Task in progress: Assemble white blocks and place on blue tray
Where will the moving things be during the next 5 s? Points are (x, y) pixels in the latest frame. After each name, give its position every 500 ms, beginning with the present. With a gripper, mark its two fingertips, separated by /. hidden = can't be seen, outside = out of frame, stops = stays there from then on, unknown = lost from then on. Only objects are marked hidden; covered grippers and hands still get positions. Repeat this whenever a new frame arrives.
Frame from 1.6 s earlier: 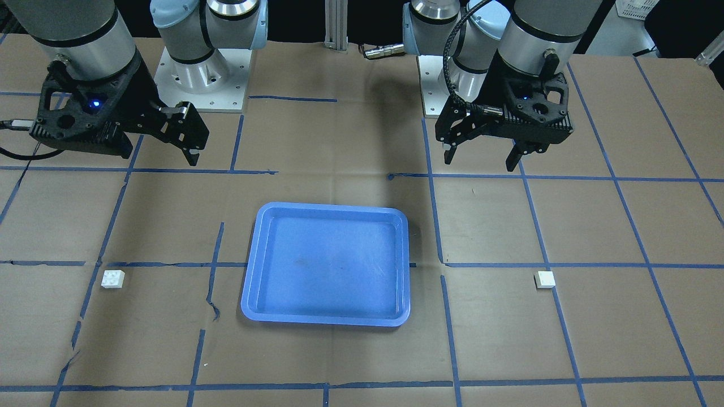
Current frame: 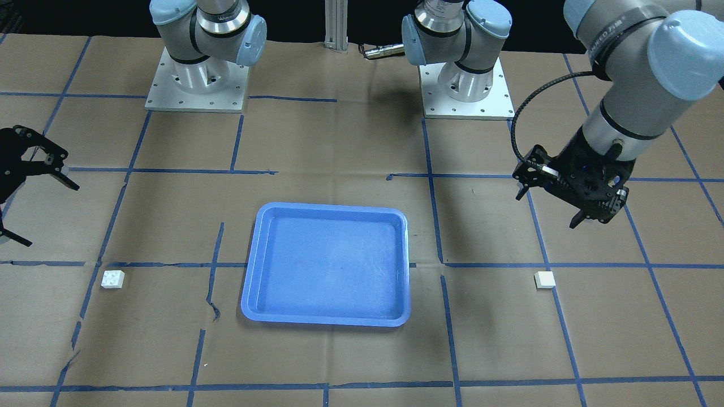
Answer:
small white block: (112, 279) (112, 279) (112, 279) (112, 279) (112, 279) (112, 279) (112, 279) (110, 279) (105, 280) (101, 280) (106, 265)
small white block: (545, 279) (545, 279) (545, 279) (545, 279) (545, 279) (545, 279) (549, 281) (523, 279) (461, 274) (398, 269) (363, 265)
robot's left gripper: (566, 223)/(518, 197) (569, 263)/(533, 228) (578, 291)/(558, 250) (571, 297)/(557, 257) (557, 297)/(546, 258) (551, 293)/(541, 259) (550, 289)/(544, 268) (552, 295)/(548, 280) (490, 301)/(488, 285) (405, 284)/(404, 268) (354, 266)/(354, 251)
robot's right gripper: (75, 190)/(30, 240) (57, 216)/(28, 267) (65, 246)/(45, 294) (106, 258)/(91, 300) (120, 262)/(105, 302) (122, 261)/(108, 300) (121, 264)/(109, 298) (117, 266)/(107, 295) (117, 269)/(108, 292) (109, 274)/(103, 290) (101, 264)/(93, 281)

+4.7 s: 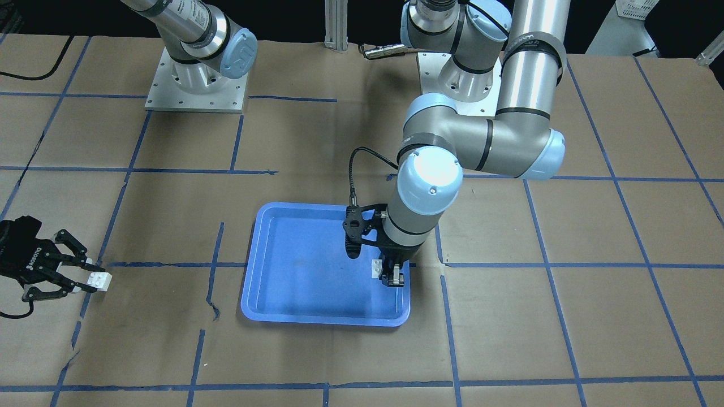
small white block: (100, 280) (109, 259) (122, 241) (144, 235) (164, 229) (182, 225) (215, 227) (250, 230) (288, 242) (304, 250) (309, 250)
small white block: (379, 268) (355, 263) (337, 259) (335, 256) stops
robot's left gripper: (384, 277)/(383, 261) (347, 264)/(347, 249) (341, 267)/(342, 253) (336, 263)/(337, 248) (335, 264)/(336, 243) (355, 262)/(354, 222) (398, 227)/(390, 185) (442, 199)/(417, 158) (476, 174)/(433, 143) (500, 160)/(445, 147) (503, 156)/(447, 149)
robot's right gripper: (103, 273)/(96, 289) (107, 257)/(99, 275) (131, 232)/(124, 250) (151, 224)/(146, 242) (167, 221)/(163, 238) (186, 217)/(183, 233) (211, 221)/(209, 236) (252, 224)/(251, 239) (292, 235)/(291, 250) (308, 245)/(307, 259) (309, 245)/(309, 259)

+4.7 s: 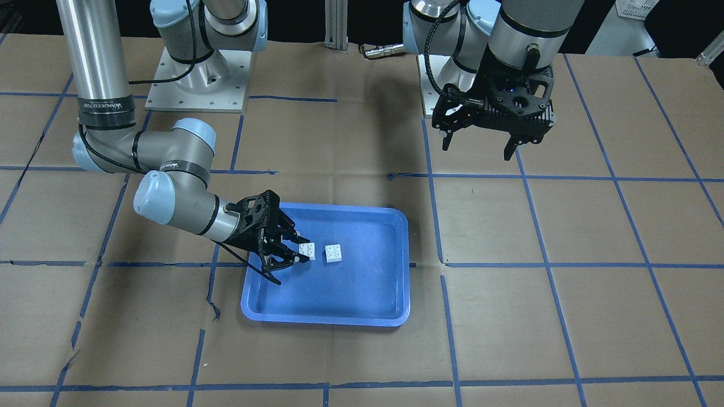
robot's right gripper: (308, 245)/(308, 259) (311, 245)/(310, 259) (317, 243)/(317, 256) (317, 244)/(317, 258) (318, 247)/(317, 260) (320, 245)/(320, 259) (321, 245)/(321, 259) (322, 244)/(321, 259) (323, 240)/(322, 262) (319, 235)/(316, 272) (313, 242)/(300, 282)

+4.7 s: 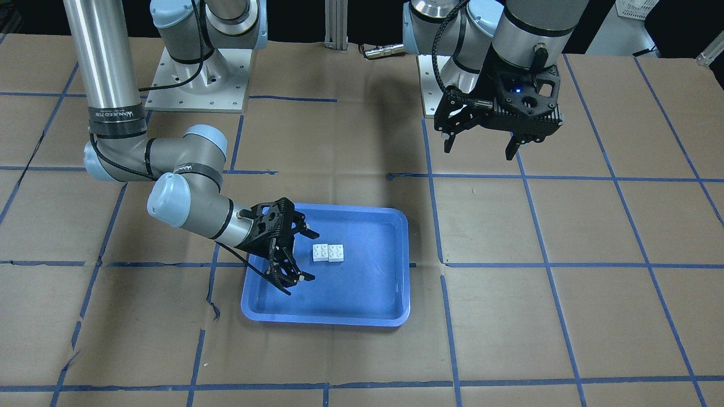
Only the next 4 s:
robot's right gripper: (318, 238)/(313, 277) (308, 243)/(291, 283) (291, 244)/(261, 278) (273, 236)/(236, 264) (252, 221)/(207, 239) (217, 207)/(163, 218) (194, 186)/(136, 190) (187, 151)/(126, 149) (197, 151)/(136, 148)

